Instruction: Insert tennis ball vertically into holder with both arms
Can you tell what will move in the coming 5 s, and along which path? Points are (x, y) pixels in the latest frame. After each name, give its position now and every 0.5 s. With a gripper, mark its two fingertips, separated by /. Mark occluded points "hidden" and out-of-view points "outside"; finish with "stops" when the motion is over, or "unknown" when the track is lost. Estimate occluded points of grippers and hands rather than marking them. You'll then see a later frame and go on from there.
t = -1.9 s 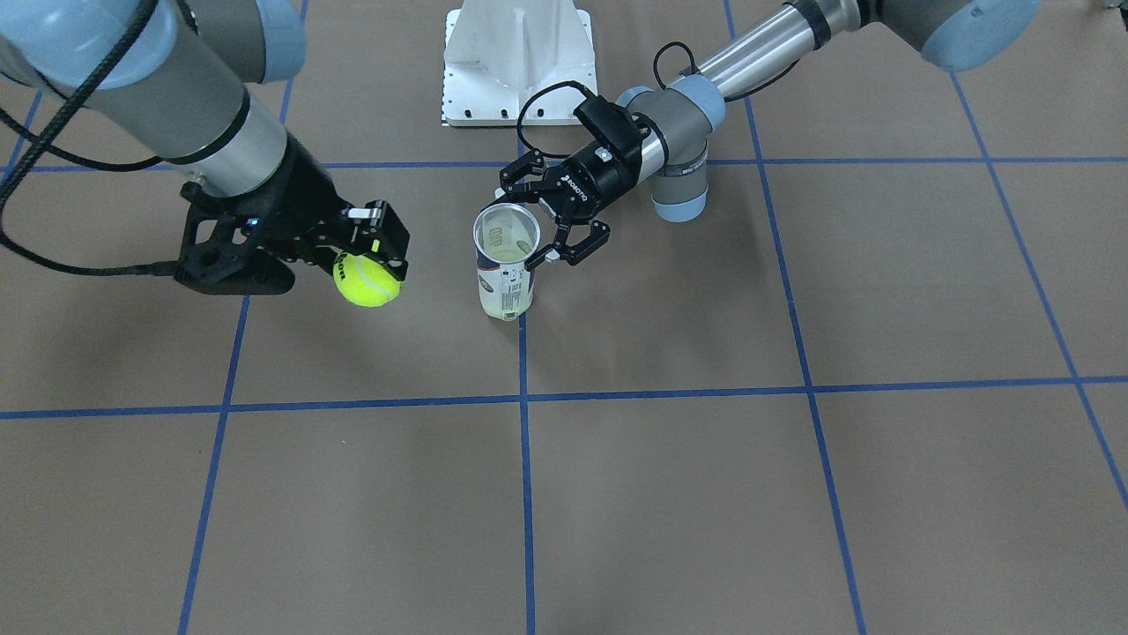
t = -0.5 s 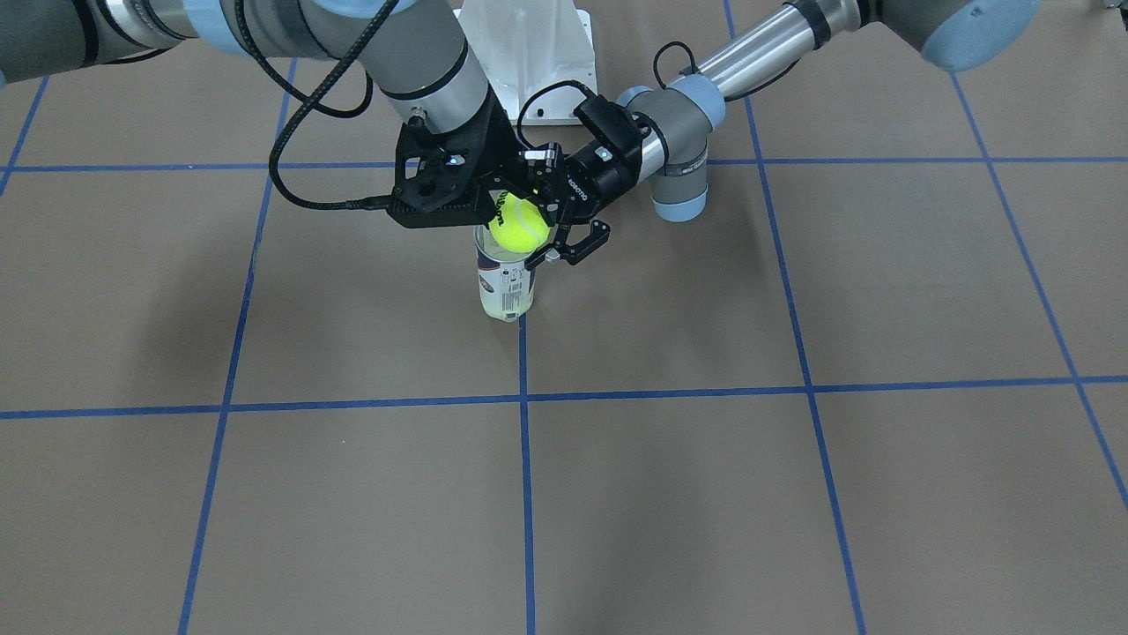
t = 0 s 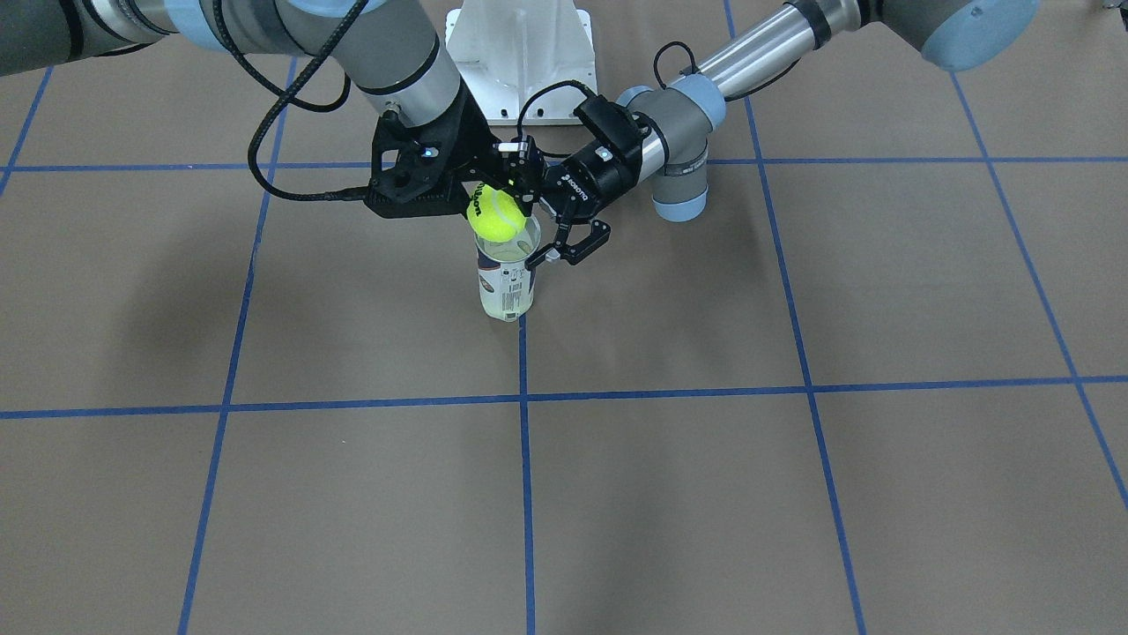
yellow tennis ball: (497, 213) (501, 233) (505, 252) stops
robot's left gripper: (524, 264)/(485, 219) (524, 264)/(485, 219) (524, 264)/(485, 218) (526, 264)/(485, 216) (529, 256)/(485, 204) (577, 227)/(532, 173) (667, 220)/(615, 170) (782, 299)/(719, 262) (929, 389)/(850, 371) (1063, 458)/(975, 455) (1116, 453)/(1032, 456)
robot's right gripper: (527, 210)/(475, 214) (530, 208)/(478, 212) (538, 204)/(466, 210) (529, 208)/(458, 213) (506, 223)/(435, 228) (470, 240)/(397, 243) (345, 288)/(272, 291) (222, 322)/(144, 326) (142, 354)/(60, 355) (79, 366)/outside (35, 373)/outside

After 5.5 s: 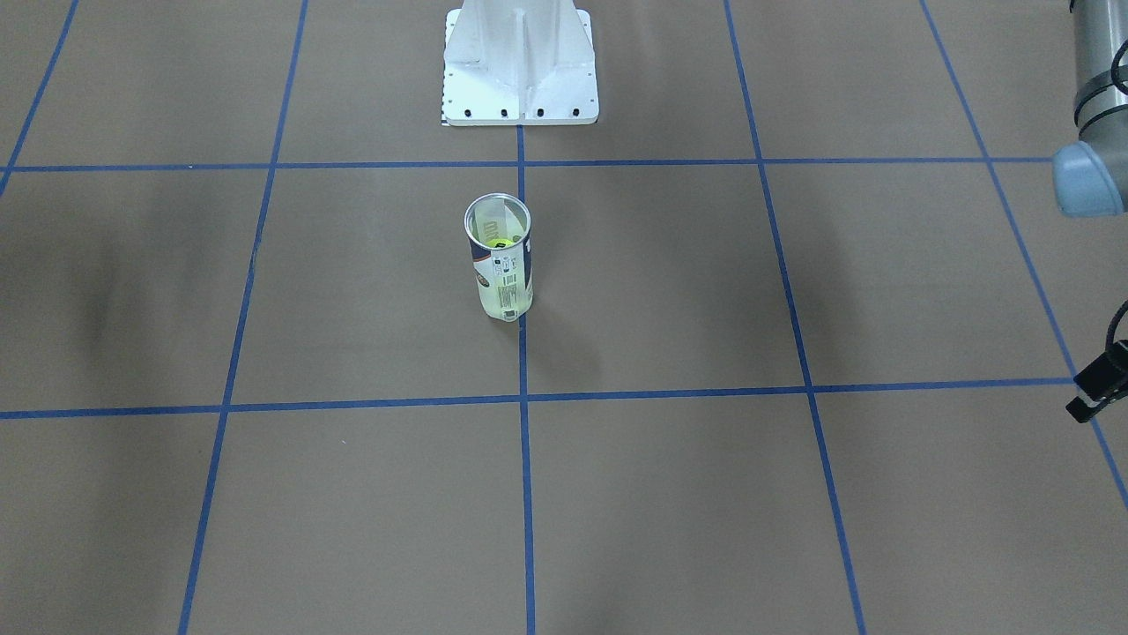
robot's left gripper: outside/(1077, 415) outside outside outside outside outside outside outside outside outside/(1123, 244) outside

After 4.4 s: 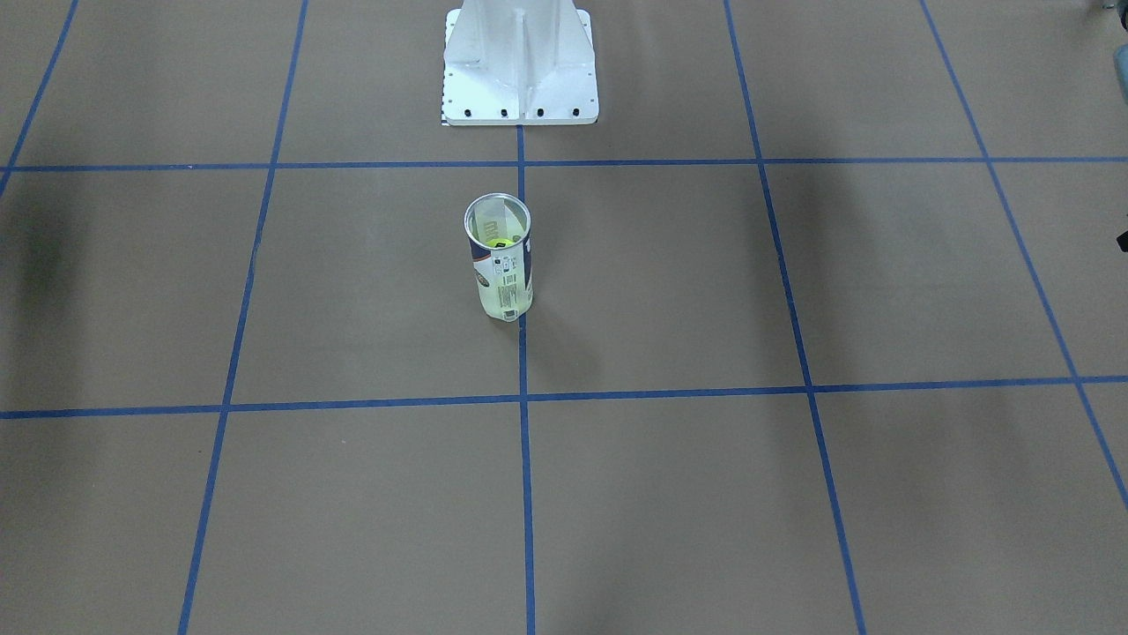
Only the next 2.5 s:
robot's left gripper: outside/(1125, 247) outside/(1126, 234) outside outside/(1126, 217) stops

